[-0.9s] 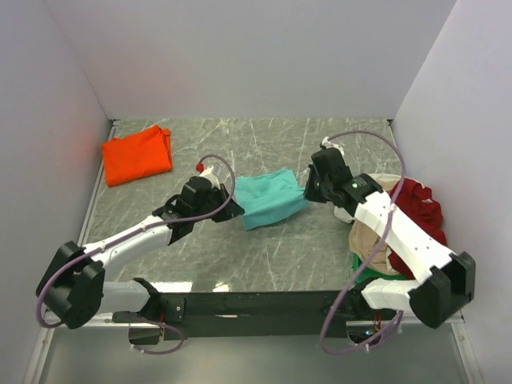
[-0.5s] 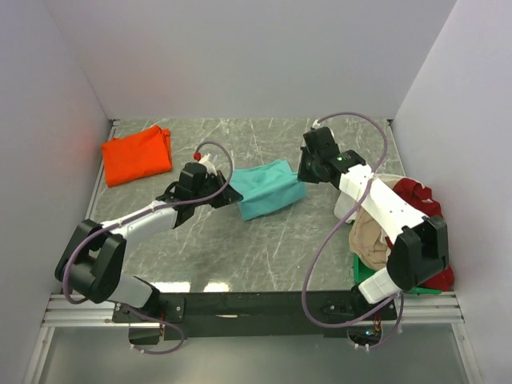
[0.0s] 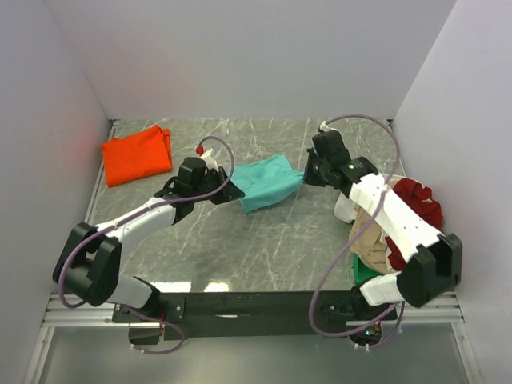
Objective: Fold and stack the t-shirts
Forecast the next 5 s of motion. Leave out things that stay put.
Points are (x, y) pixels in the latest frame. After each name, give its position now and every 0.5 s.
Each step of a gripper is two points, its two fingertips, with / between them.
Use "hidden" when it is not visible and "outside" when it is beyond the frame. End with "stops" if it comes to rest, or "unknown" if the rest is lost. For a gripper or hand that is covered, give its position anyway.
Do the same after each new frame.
teal t-shirt: (266, 183) (271, 200) (272, 201) (274, 192) (273, 182) (273, 181) (273, 181) (274, 182) (274, 182) (274, 182) (251, 174)
robot's left gripper: (243, 194)/(243, 194) (242, 214)/(242, 214) (243, 213)/(243, 213) (243, 194)/(243, 194) (233, 167)/(245, 158) (224, 180)/(241, 172) (229, 188)/(246, 181) (233, 191)/(250, 184) (241, 185)/(256, 178) (252, 184)/(253, 184) (237, 172)/(238, 172)
robot's right gripper: (305, 178)/(305, 178) (308, 210)/(308, 210) (310, 199)/(310, 199) (306, 178)/(306, 178) (287, 138)/(304, 143) (291, 161)/(311, 166) (277, 173)/(292, 175) (279, 186)/(294, 189) (280, 185)/(294, 188) (280, 185)/(294, 189) (286, 189)/(304, 192)

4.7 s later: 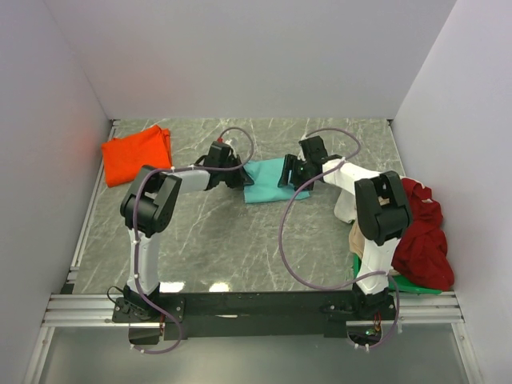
teal t-shirt: (274, 182) (239, 170) (203, 158) (176, 153) (157, 148) (150, 144) (145, 144) (142, 146) (138, 151) (135, 157) (135, 157)
robot's left gripper: (251, 182)/(252, 182) (224, 167)/(225, 167) (182, 152)/(182, 152) (152, 138)/(153, 138) (139, 138)/(139, 138) (129, 135)/(130, 135) (123, 135)/(123, 135) (118, 139)/(118, 139) (114, 152)/(115, 152) (92, 160)/(117, 149) (137, 145)/(165, 134)
robot's right gripper: (279, 185)/(294, 189) (287, 184)/(306, 187) (288, 183)/(307, 186) (288, 185)/(305, 189) (287, 185)/(304, 188) (287, 185)/(304, 189) (286, 185)/(303, 189) (286, 186)/(303, 189) (286, 185)/(303, 189) (287, 184)/(305, 187) (291, 183)/(309, 186)

